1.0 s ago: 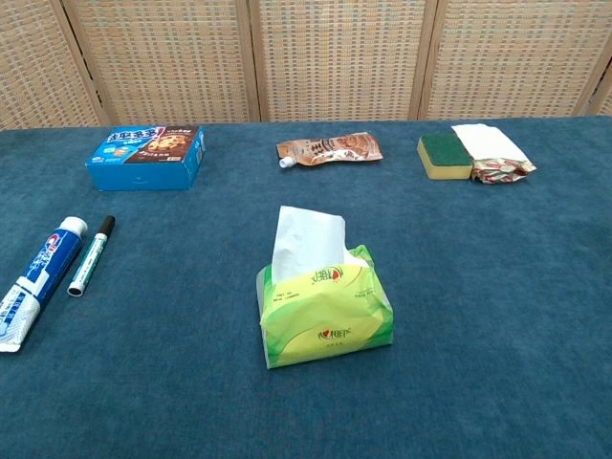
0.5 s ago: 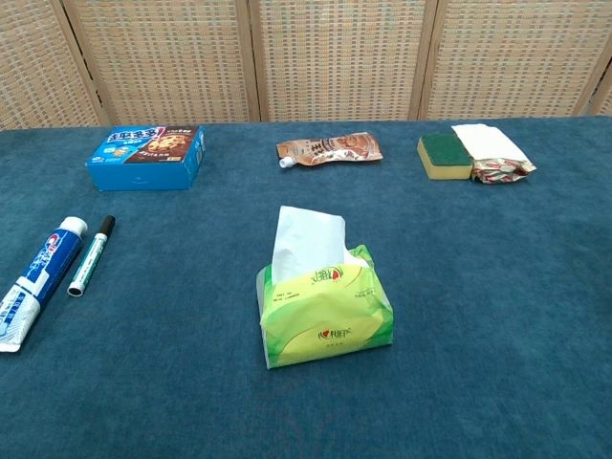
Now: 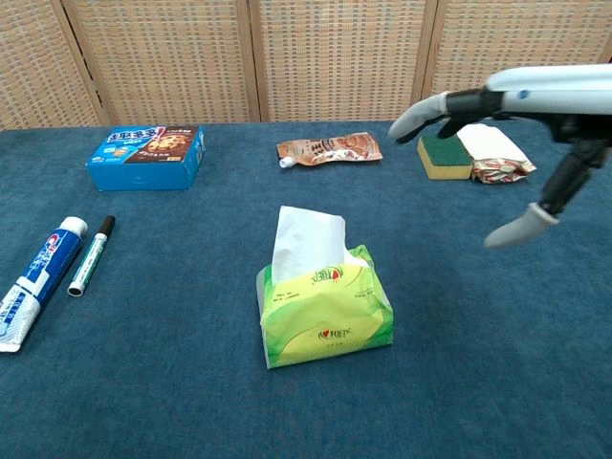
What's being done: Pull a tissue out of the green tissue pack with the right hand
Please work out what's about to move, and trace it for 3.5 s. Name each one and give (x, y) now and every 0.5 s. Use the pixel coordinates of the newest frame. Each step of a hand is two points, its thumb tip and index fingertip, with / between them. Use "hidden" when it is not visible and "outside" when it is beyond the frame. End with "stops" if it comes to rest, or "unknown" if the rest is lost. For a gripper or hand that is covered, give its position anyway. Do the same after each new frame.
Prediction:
white tissue: (311, 246) (311, 246) (314, 244) (322, 198) (360, 102) (417, 104) (415, 182) (396, 195)
five-fingered robot hand: (486, 242)/(391, 135) (337, 248)/(294, 198) (323, 245)/(301, 214) (326, 160)/(320, 144) (367, 33)/(362, 21) (427, 58)/(418, 53) (467, 138)/(448, 89) (516, 131)/(482, 24)

